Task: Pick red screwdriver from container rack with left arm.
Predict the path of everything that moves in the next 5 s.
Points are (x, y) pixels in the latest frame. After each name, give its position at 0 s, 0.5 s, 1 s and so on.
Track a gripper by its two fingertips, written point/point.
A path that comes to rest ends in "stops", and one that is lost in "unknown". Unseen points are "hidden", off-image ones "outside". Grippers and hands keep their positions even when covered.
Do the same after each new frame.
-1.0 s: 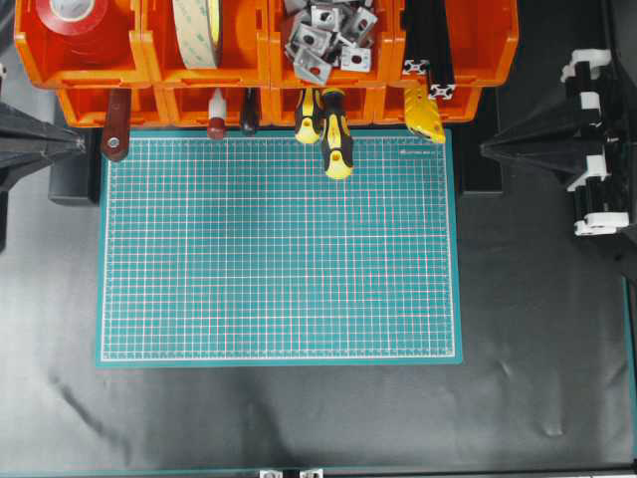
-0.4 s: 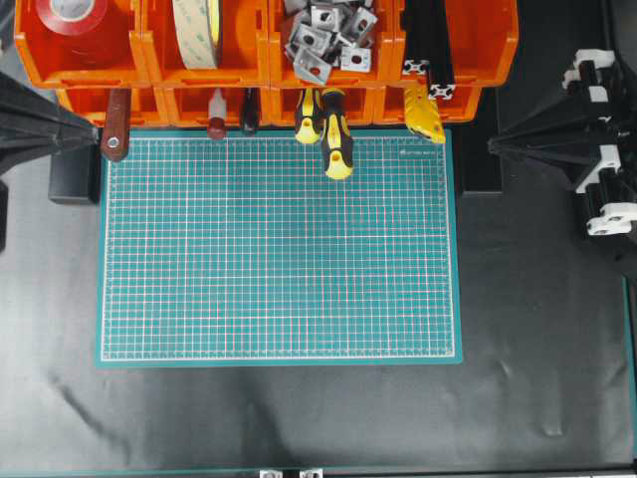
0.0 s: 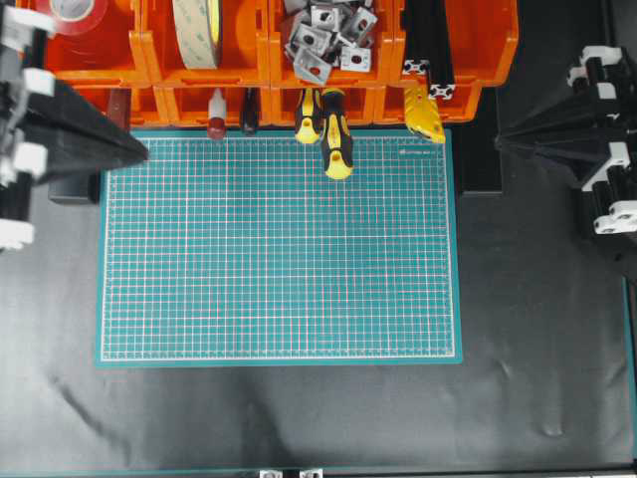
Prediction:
red screwdriver: (217, 94) (217, 94) (217, 94) (217, 94) (217, 94) (217, 94) (217, 94) (217, 94) (218, 94) (217, 132) (219, 207)
robot's left gripper: (148, 148)/(147, 156) (181, 180)/(181, 187) (214, 210)/(214, 215) (228, 170)/(228, 176) (229, 154)/(229, 166) (233, 121)/(238, 184) (222, 97)/(232, 162) (220, 99)/(229, 160) (222, 117)/(226, 143) (213, 142)/(218, 167) (211, 244)/(214, 270)
robot's right gripper: (505, 146)/(503, 135) (510, 144)/(508, 133) (512, 146)/(511, 135) (510, 164)/(508, 153) (514, 163)/(513, 152) (525, 163)/(523, 152) (537, 169)/(535, 158) (540, 173)/(538, 162) (540, 175)/(538, 164) (542, 174)/(540, 163) (554, 168)/(552, 156)

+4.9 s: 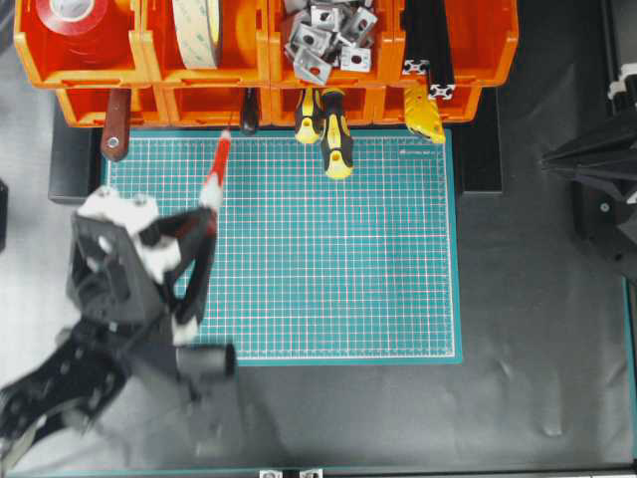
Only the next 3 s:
red screwdriver: (216, 179) (231, 293) (265, 271) (279, 230) (286, 235) (283, 244) (278, 240)
robot's left gripper: (208, 214)/(214, 241) (213, 336)/(212, 358) (247, 299)/(239, 318) (265, 247)/(259, 268) (277, 252)/(271, 274) (288, 233)/(269, 296) (273, 236)/(268, 312)
robot's right gripper: (550, 170)/(548, 159) (557, 163)/(555, 153) (557, 157)/(553, 149) (551, 158)/(548, 149) (548, 162)/(545, 153) stops

